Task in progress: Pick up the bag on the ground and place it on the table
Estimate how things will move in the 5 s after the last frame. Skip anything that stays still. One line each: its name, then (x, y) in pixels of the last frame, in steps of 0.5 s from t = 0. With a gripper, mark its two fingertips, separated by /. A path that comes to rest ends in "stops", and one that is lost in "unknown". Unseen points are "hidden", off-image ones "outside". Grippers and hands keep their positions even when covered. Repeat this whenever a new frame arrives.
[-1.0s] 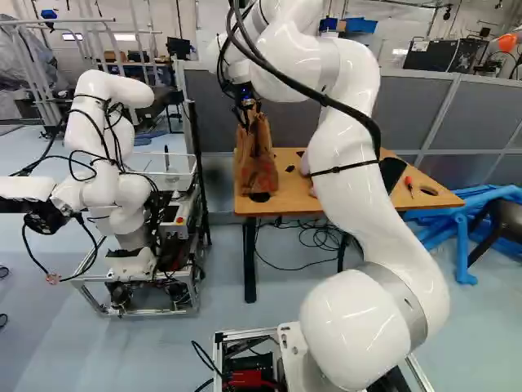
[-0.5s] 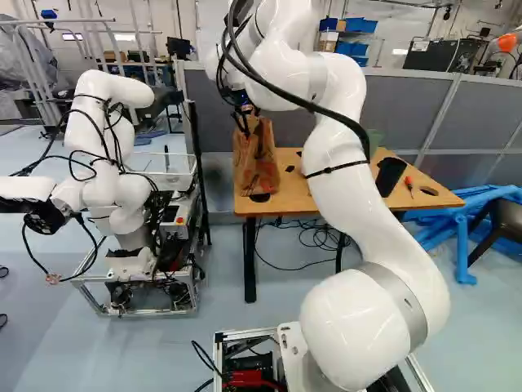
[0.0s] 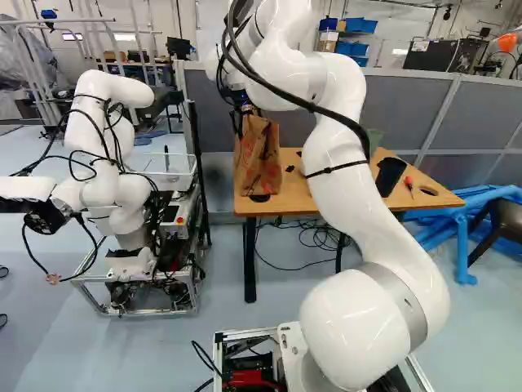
brown paper bag: (258, 157) (258, 155) (259, 154) (259, 154) (259, 154) (259, 154) (259, 153) (257, 149) (256, 145) (255, 140) (254, 137)
robot's right gripper: (247, 145)/(257, 143) (236, 141)/(266, 134) (236, 132)/(267, 126) (236, 123)/(268, 118) (236, 114)/(268, 109) (236, 106)/(269, 101) stops

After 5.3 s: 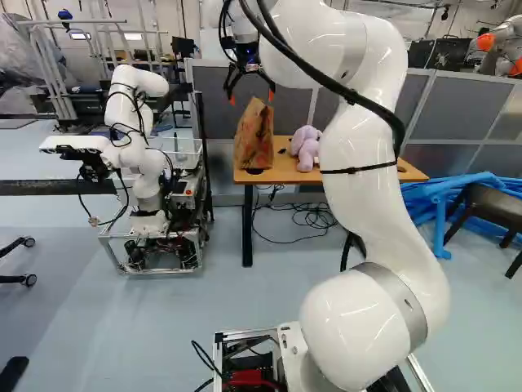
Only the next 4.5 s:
robot's right gripper: (236, 106)/(269, 101) (236, 108)/(269, 103) (236, 111)/(269, 108) (237, 116)/(269, 114) (239, 124)/(270, 123) (243, 134)/(274, 133) (249, 145)/(280, 145) (256, 156)/(288, 155) (262, 165)/(296, 164) (267, 171)/(301, 170)

